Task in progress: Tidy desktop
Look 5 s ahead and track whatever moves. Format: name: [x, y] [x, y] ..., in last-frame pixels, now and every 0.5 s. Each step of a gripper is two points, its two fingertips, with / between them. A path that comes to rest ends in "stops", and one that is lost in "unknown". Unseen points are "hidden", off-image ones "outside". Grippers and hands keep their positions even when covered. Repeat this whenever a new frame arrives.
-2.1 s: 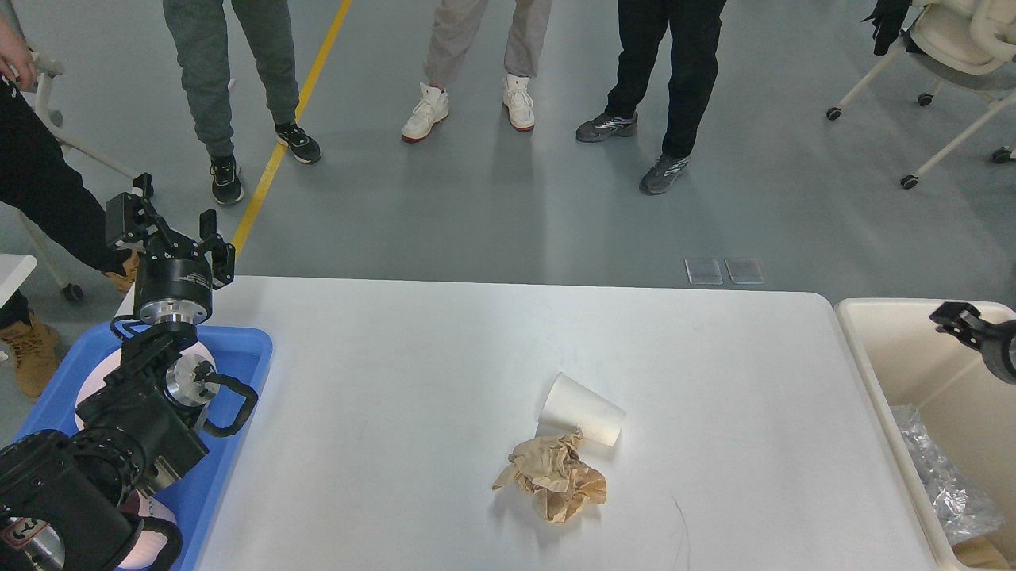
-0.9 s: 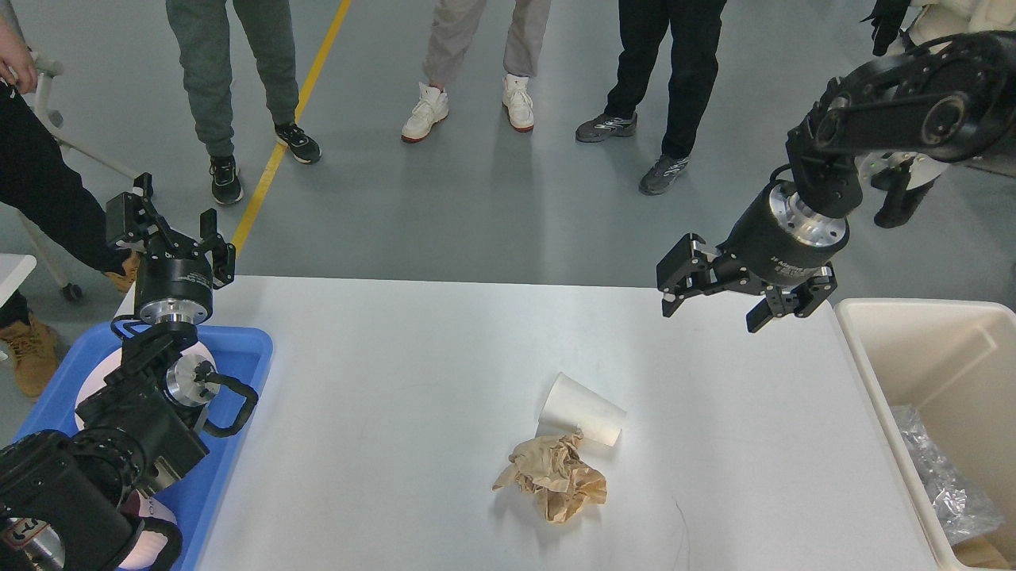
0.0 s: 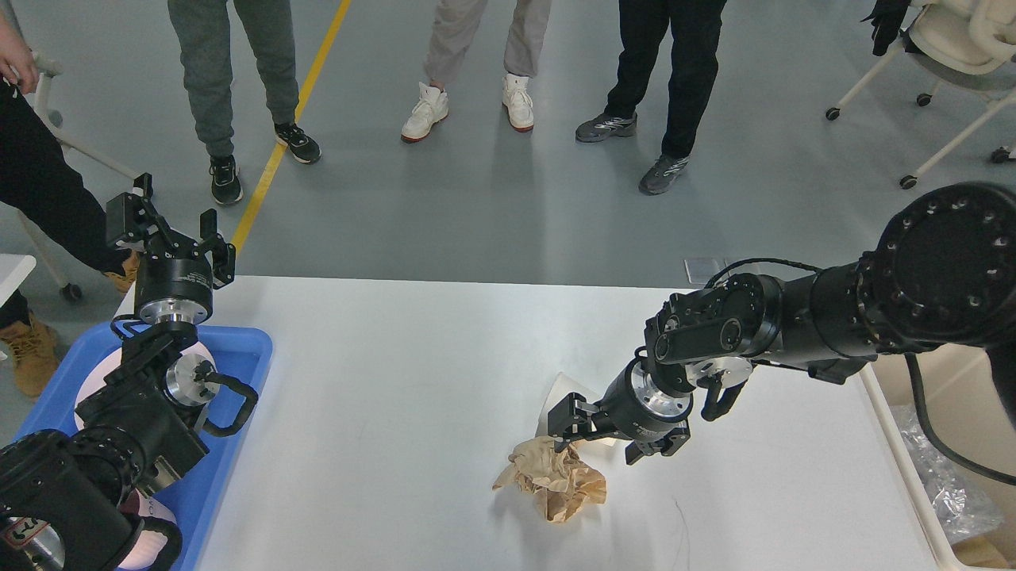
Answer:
crumpled brown paper: [552, 477] [552, 480] [550, 478] [566, 453] [588, 408] [716, 310] [850, 230] [937, 297] [934, 388] [932, 479] [931, 479]
white paper cup: [583, 412] [583, 412] [584, 411] [592, 404] [597, 401] [598, 405] [598, 406] [599, 397] [599, 397] [599, 398] [600, 412]
robot's right gripper: [558, 449]/[624, 459] [529, 455]/[591, 470] [520, 473]/[569, 487] [550, 490]/[550, 490] [593, 400]/[593, 400] [669, 240]/[669, 240] [824, 203]/[824, 203] outside [979, 349]/outside [936, 346]/[1006, 381] [799, 254]/[862, 285]

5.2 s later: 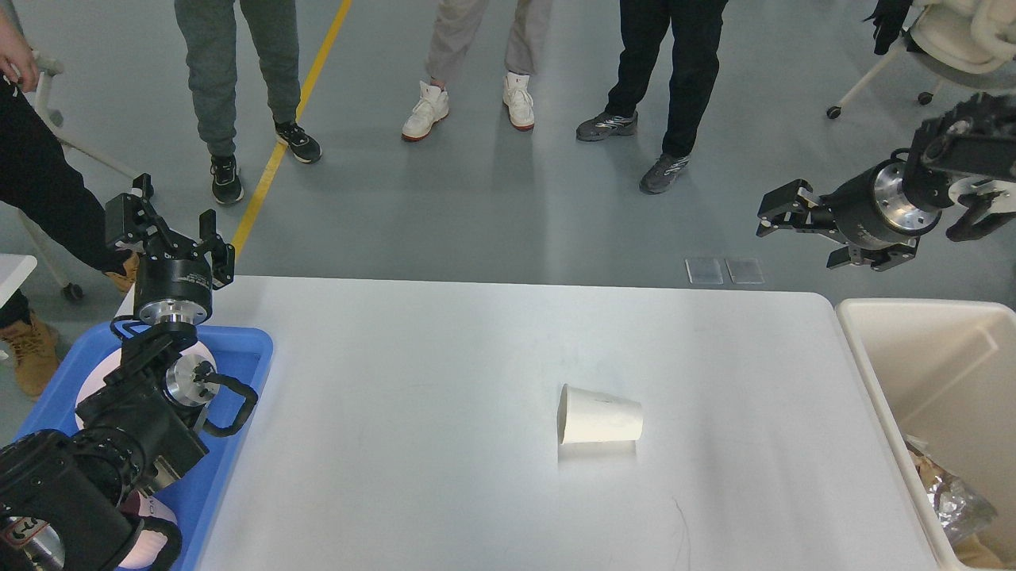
white paper cup: [600, 417] [600, 402] [599, 405] [599, 408] [599, 408] [597, 409] [597, 409] [600, 392] [619, 349] [686, 230] [802, 217]
robot's right gripper: [748, 225]/[815, 252] [689, 241]/[765, 257] [648, 259]/[706, 303] [619, 337]/[650, 398] [611, 381]/[627, 444] [609, 375]/[617, 437] [603, 393]/[608, 431] [595, 411]/[595, 415] [622, 354]/[622, 354] [704, 178]/[704, 179] [828, 207]/[829, 209]

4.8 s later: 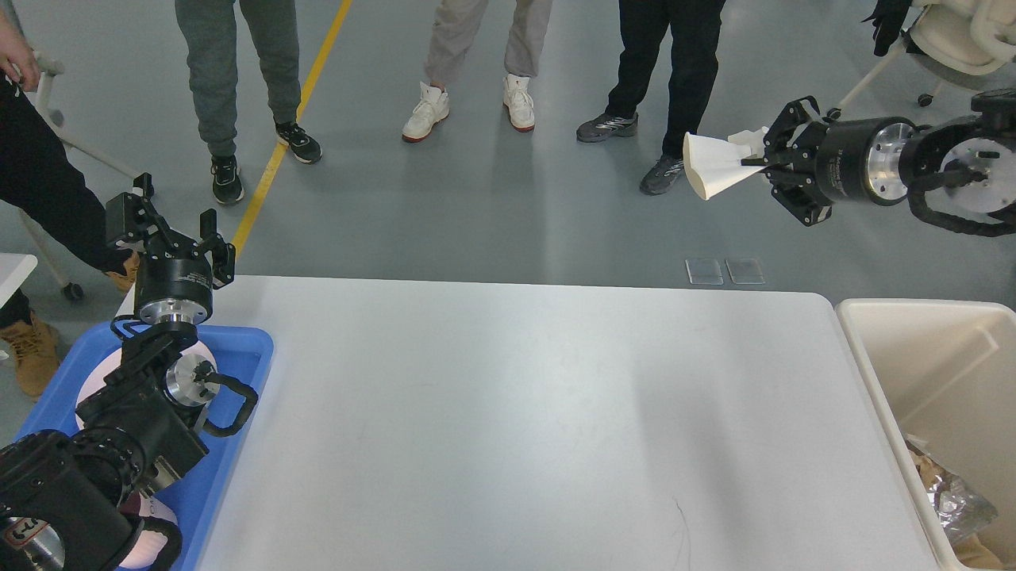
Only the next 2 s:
white paper cup: [724, 163] [901, 284] [1000, 379] [969, 416] [939, 454]
robot's right gripper: [739, 158]/[739, 160] [957, 287]/[958, 290] outside [987, 302]/[993, 366] [941, 106]/[875, 156]

